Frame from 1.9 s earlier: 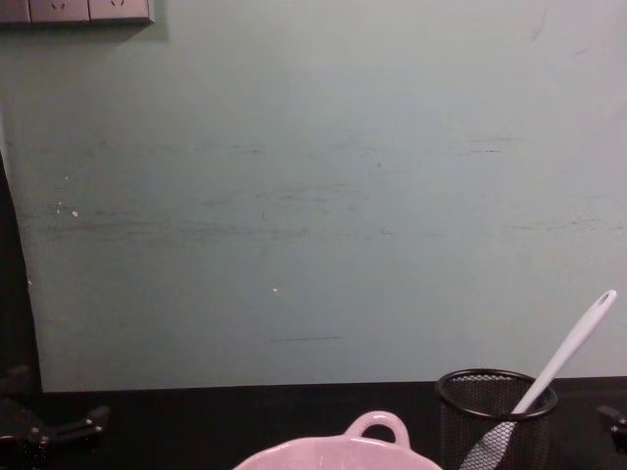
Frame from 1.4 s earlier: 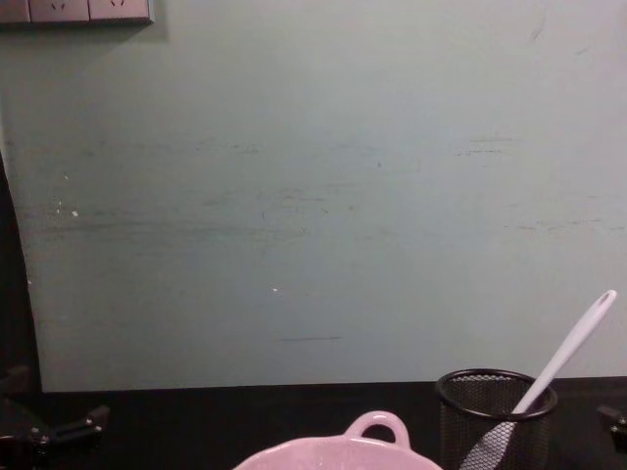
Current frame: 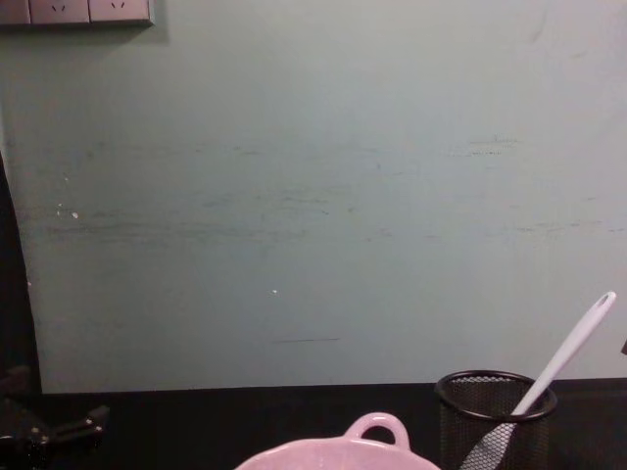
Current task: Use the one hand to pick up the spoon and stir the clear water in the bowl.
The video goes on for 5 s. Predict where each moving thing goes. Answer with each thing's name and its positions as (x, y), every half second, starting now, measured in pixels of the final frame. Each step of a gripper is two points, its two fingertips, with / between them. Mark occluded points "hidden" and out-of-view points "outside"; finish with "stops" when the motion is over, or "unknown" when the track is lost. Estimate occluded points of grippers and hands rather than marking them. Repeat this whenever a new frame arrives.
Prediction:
robot's right gripper: outside (600, 325)/outside (568, 311)/outside (560, 307)/(625, 350) (560, 307)/(625, 350) (561, 306)/(625, 349) (561, 306)/(625, 350) (561, 306)/(625, 350) (568, 304)/outside (558, 304)/(624, 350) (560, 306)/(619, 347)

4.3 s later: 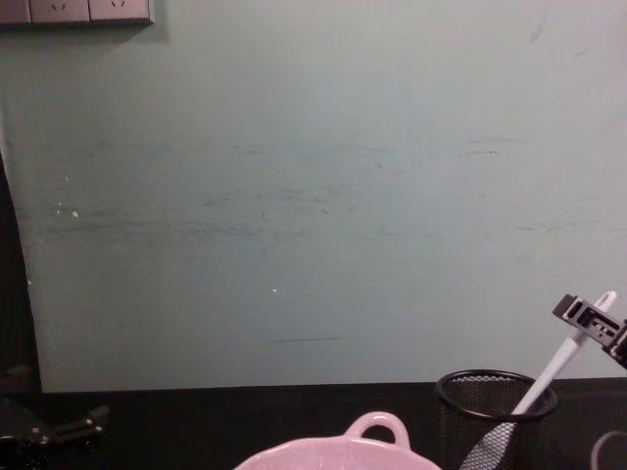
white silicone spatula: (529, 399) (529, 399) (529, 399) (528, 400) (526, 399) (535, 358) (543, 293) (530, 230) (471, 208) (377, 265) (323, 351)
robot's right gripper: (564, 305)/outside (558, 304)/(623, 349) (569, 312)/(610, 340) (587, 324)/(598, 332) (589, 325)/(597, 331) (596, 267)/(605, 271) (589, 185)/(598, 187) (557, 94)/(566, 93) (496, 72)/(505, 73) (383, 138)/(393, 138) (325, 229)/(334, 228)

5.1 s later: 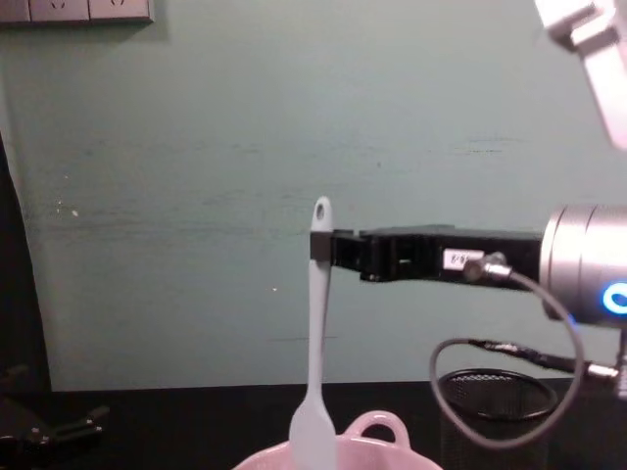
white silicone spatula: (316, 366) (303, 404) (312, 406) (340, 406) (349, 427) (321, 441) (285, 445) (303, 425) (345, 419) (356, 446) (327, 467)
robot's right gripper: (320, 243)/(329, 241) (305, 285)/(314, 282) (319, 288)/(327, 285) (345, 285)/(354, 282) (358, 300)/(367, 297) (330, 311)/(339, 308) (293, 313)/(302, 310) (307, 301)/(316, 298) (349, 297)/(358, 294) (363, 316)/(372, 312) (327, 338)/(336, 335)

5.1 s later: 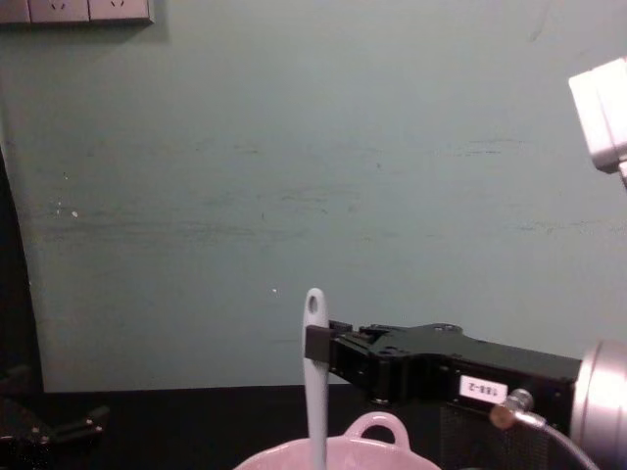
white silicone spatula: (319, 468) (336, 456) (353, 443) (369, 429) (337, 438) (304, 447) (293, 436) (325, 420) (360, 428) (318, 446) (276, 430)
robot's right gripper: (313, 340)/(322, 336) (280, 328)/(290, 326) (297, 313)/(307, 311) (341, 304)/(350, 301) (337, 314)/(347, 311) (286, 325)/(296, 322) (270, 307)/(280, 304) (310, 299)/(319, 296) (342, 302)/(351, 299) (305, 313)/(314, 310) (265, 302)/(275, 300)

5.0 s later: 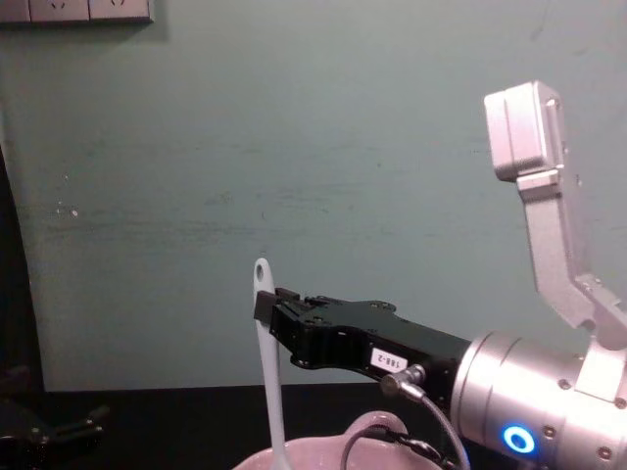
white silicone spatula: (276, 430) (316, 406) (352, 397) (345, 316) (364, 272) (422, 248) (476, 230) (508, 240) (511, 287) (503, 352) (518, 383)
robot's right gripper: (265, 302)/(275, 300) (305, 289)/(315, 286) (341, 275)/(350, 272) (346, 196)/(355, 195) (371, 154)/(380, 154) (443, 117)/(452, 118) (500, 114)/(509, 116) (535, 128)/(544, 129) (530, 179)/(539, 180) (522, 244)/(530, 246) (540, 271)/(549, 273)

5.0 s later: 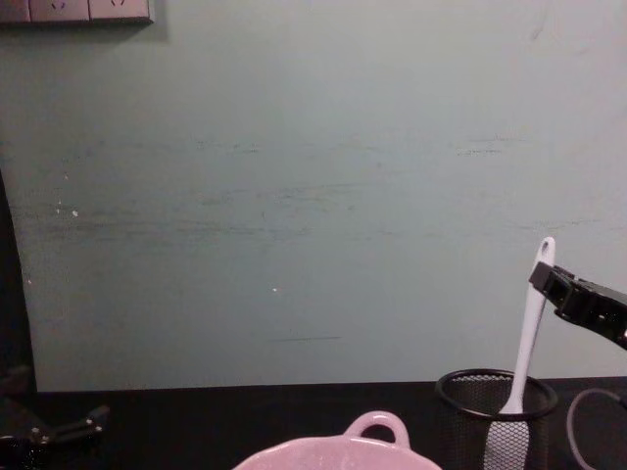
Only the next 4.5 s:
white silicone spatula: (518, 383) (528, 396) stops
robot's right gripper: (540, 271)/(549, 273) (556, 287)/(565, 290) (548, 282)/(566, 288) (529, 275)/(577, 290) (552, 291)/(624, 311) (603, 334)/outside outside stops

